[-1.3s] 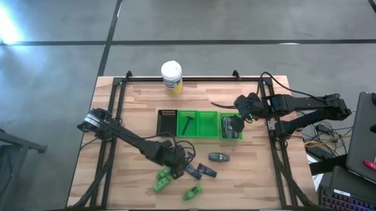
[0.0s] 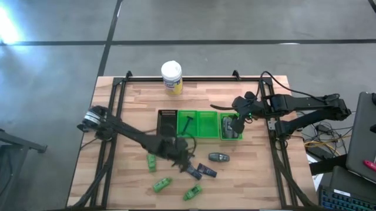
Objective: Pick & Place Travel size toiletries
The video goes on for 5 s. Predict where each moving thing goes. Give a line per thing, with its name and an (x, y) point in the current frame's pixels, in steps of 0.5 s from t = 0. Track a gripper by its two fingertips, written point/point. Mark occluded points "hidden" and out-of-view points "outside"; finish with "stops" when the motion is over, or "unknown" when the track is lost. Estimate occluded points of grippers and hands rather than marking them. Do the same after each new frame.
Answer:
dark blue razor: (187, 161) (187, 161) (187, 161) (187, 161) (187, 161) hidden hidden hidden hidden hidden (187, 125)
robot's left gripper: (184, 155)/(185, 156) (189, 115)/(190, 115) (188, 117)/(189, 117) (184, 117)/(188, 118) (193, 129)/(199, 133) (189, 157)/(194, 163) (187, 156)/(193, 163) (186, 156)/(193, 162) (188, 157)/(191, 160) (189, 143)/(190, 144) (190, 112)/(191, 112)
robot's right gripper: (229, 116)/(233, 108) (238, 107)/(243, 99) (241, 106)/(246, 99) (241, 108)/(246, 101) stops

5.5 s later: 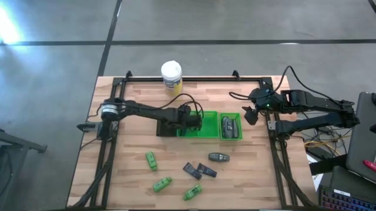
small green bottle: (152, 161) (152, 161) hidden hidden (152, 161) hidden (165, 119) (166, 120) (167, 122) stops
robot's left gripper: (188, 120)/(189, 120) (184, 120)/(191, 122) (153, 145)/(162, 146) (148, 160)/(156, 159) (149, 161)/(156, 160) (157, 135)/(162, 135) (161, 116)/(168, 117) (163, 122)/(171, 124) (170, 178)/(174, 185) (162, 174)/(165, 183) (159, 176)/(164, 187)

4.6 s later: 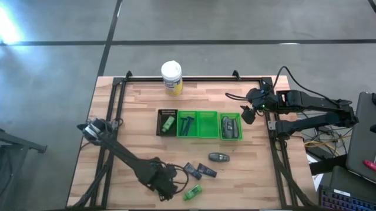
small green bottle: hidden hidden hidden (171, 137) (171, 125) stops
small green bottle: (193, 192) (193, 192) (193, 192) (193, 192) (193, 192) (193, 192) (193, 192) hidden hidden (176, 145) (173, 137)
robot's left gripper: (162, 175)/(166, 186) (160, 178)/(165, 189) (161, 178)/(165, 185) (168, 132)/(174, 132) (165, 120)/(173, 120) (184, 149)/(190, 159) (192, 180)/(196, 192) (187, 188)/(193, 200) (184, 181)/(186, 186) (169, 147)/(175, 148) (163, 126)/(168, 126)

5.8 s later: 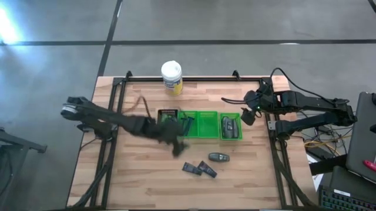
dark navy tube: (192, 169) hidden hidden (192, 169) (196, 152) (201, 132) (205, 120) (206, 120) (207, 120) stops
robot's left gripper: (184, 134)/(189, 143) (198, 160)/(196, 172) (198, 164)/(195, 176) (193, 163)/(190, 175) (192, 166)/(191, 171) (198, 134)/(199, 138) (204, 116)/(205, 120) (204, 117)/(206, 121) (204, 117)/(205, 121) stops
robot's right gripper: (242, 108)/(248, 98) (243, 111)/(250, 100) (244, 111)/(250, 101) (244, 112)/(251, 100) (243, 117)/(249, 107) (230, 126)/(233, 118) (218, 126)/(222, 119) (211, 126)/(214, 120) (210, 124)/(213, 119) (211, 121)/(213, 119) (212, 120)/(215, 117)

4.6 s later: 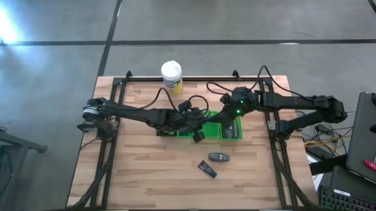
dark navy tube: (207, 169) (207, 169) (207, 169) (207, 169) (207, 169) (207, 169) (207, 169) (207, 169) (207, 169) (207, 167) (205, 161)
robot's left gripper: (204, 117)/(206, 121) (201, 117)/(206, 125) (197, 120)/(203, 128) (186, 121)/(192, 129) (183, 119)/(190, 127) (198, 143)/(196, 153) (199, 153)/(195, 163) (183, 153)/(182, 162) (171, 156)/(167, 166) (160, 151)/(157, 160) (156, 146)/(153, 156)
robot's right gripper: (211, 121)/(213, 119) (211, 122)/(213, 120) (215, 122)/(216, 119) (212, 124)/(212, 120) (210, 119)/(210, 113) (227, 120)/(228, 109) (233, 145)/(237, 135) (233, 176)/(235, 163) (211, 184)/(216, 172) (205, 178)/(211, 168) (205, 168)/(208, 165)

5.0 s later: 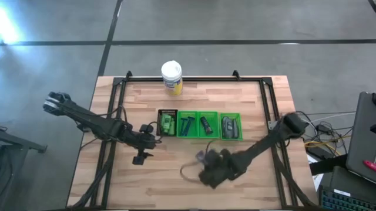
dark navy tube: (205, 161) hidden hidden (204, 129) stops
gray deodorant stick: hidden (219, 157) (219, 157) (219, 157) (219, 157) hidden hidden (232, 148) (232, 138) (231, 128) (230, 129)
robot's left gripper: (156, 146)/(153, 156) (155, 145)/(153, 154) (167, 147)/(165, 157) (187, 153)/(185, 163) (170, 148)/(170, 157) (161, 134)/(161, 143) (148, 118)/(148, 126) (120, 87)/(126, 91) (104, 83)/(111, 84) (103, 95)/(110, 93) (109, 104)/(116, 102)
robot's right gripper: (205, 168)/(208, 165) (205, 129)/(210, 128) (207, 132)/(217, 129) (228, 165)/(233, 153) (218, 161)/(221, 149) (211, 162)/(213, 151) (213, 160)/(216, 154) (215, 156)/(220, 150) (226, 126)/(233, 125) (224, 122)/(231, 121) (226, 122)/(235, 122)

